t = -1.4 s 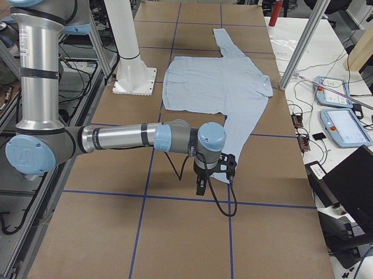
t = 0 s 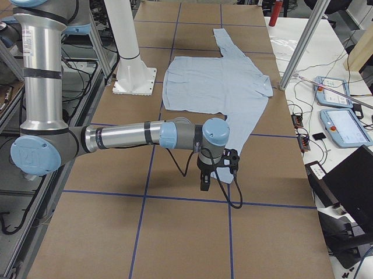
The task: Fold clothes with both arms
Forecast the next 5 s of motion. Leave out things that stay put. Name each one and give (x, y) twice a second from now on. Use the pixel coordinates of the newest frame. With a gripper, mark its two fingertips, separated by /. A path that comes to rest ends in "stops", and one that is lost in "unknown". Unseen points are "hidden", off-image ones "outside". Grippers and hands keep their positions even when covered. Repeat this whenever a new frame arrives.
robot's right gripper: (204, 168)/(203, 187) (211, 158)/(216, 177) (217, 155)/(220, 172) (223, 164)/(226, 182) (226, 169)/(230, 187) (224, 167)/(229, 183) (225, 171)/(231, 185) (225, 174)/(231, 187) (227, 175)/(232, 186) stops

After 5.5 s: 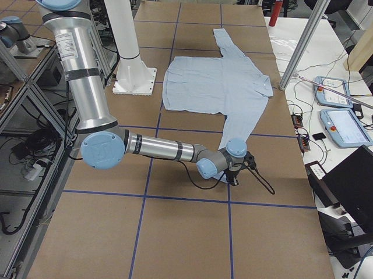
light blue long-sleeved shirt: (220, 93) (220, 93) (220, 92) (219, 90) (219, 88) (218, 86) (218, 84) stops
robot's right gripper: (228, 180)/(229, 181) (231, 177)/(231, 177) (233, 161)/(233, 161) (229, 132)/(229, 133) (223, 106)/(223, 106) (229, 82)/(229, 82) (241, 64)/(241, 65) (242, 60)/(242, 60) (236, 50)/(236, 50) (237, 57)/(237, 57) (241, 57)/(241, 59)

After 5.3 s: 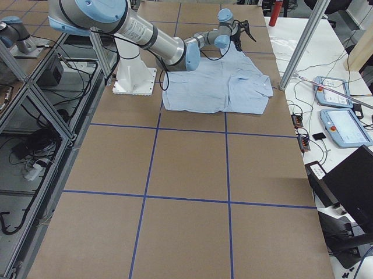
robot's left gripper: outside outside (224, 2)/(224, 5) (219, 18)/(222, 22) (215, 24)/(217, 27) (213, 26)/(215, 29) (212, 26)/(214, 30) stops
robot's right gripper: (239, 44)/(241, 52) (236, 40)/(238, 51) (232, 46)/(233, 56) (229, 60)/(232, 69) (226, 73)/(231, 84) (224, 75)/(229, 86) stops

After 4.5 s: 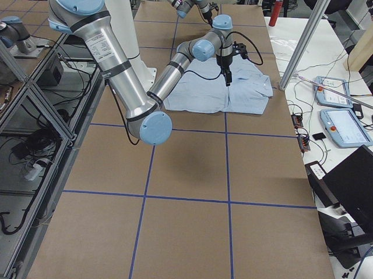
robot's left gripper: (212, 28)/(214, 31) (212, 29)/(214, 32) (213, 30)/(213, 31) (214, 30)/(214, 30) (219, 28)/(219, 28) (234, 31)/(234, 31) (232, 52)/(232, 52) (220, 71)/(220, 71) (216, 80)/(216, 80) (212, 86)/(214, 87) (210, 81)/(214, 83)
robot's right gripper: (223, 75)/(228, 86) (223, 75)/(228, 86) (223, 74)/(228, 85) (222, 75)/(227, 87) (219, 85)/(222, 96) (211, 103)/(214, 114) (206, 119)/(211, 132) (206, 124)/(210, 137) (207, 127)/(211, 140) (208, 127)/(211, 140) (208, 121)/(212, 134)

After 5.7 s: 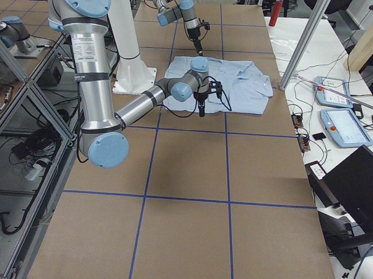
robot's left gripper: (199, 53)/(201, 57) (191, 48)/(194, 52) (189, 46)/(190, 50) stops
robot's right gripper: (201, 103)/(201, 116) (184, 96)/(183, 108) (172, 100)/(171, 111) (170, 106)/(169, 113) (169, 106)/(168, 112) (168, 107)/(168, 112) (170, 107)/(169, 112) (172, 105)/(171, 109) (172, 105)/(171, 109) (171, 108)/(171, 112) (171, 109)/(171, 111)

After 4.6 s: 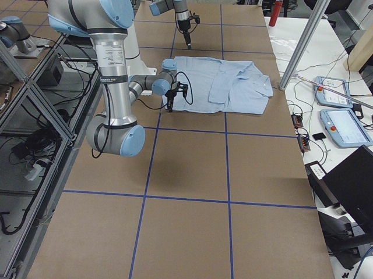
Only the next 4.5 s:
robot's left gripper: (188, 46)/(190, 49) (188, 46)/(190, 50) (187, 47)/(188, 51) (177, 52)/(178, 58) (176, 55)/(177, 61) (177, 55)/(177, 61) stops
robot's right gripper: (171, 108)/(171, 112) (171, 109)/(171, 110) (172, 108)/(172, 108) (172, 105)/(172, 105) stops

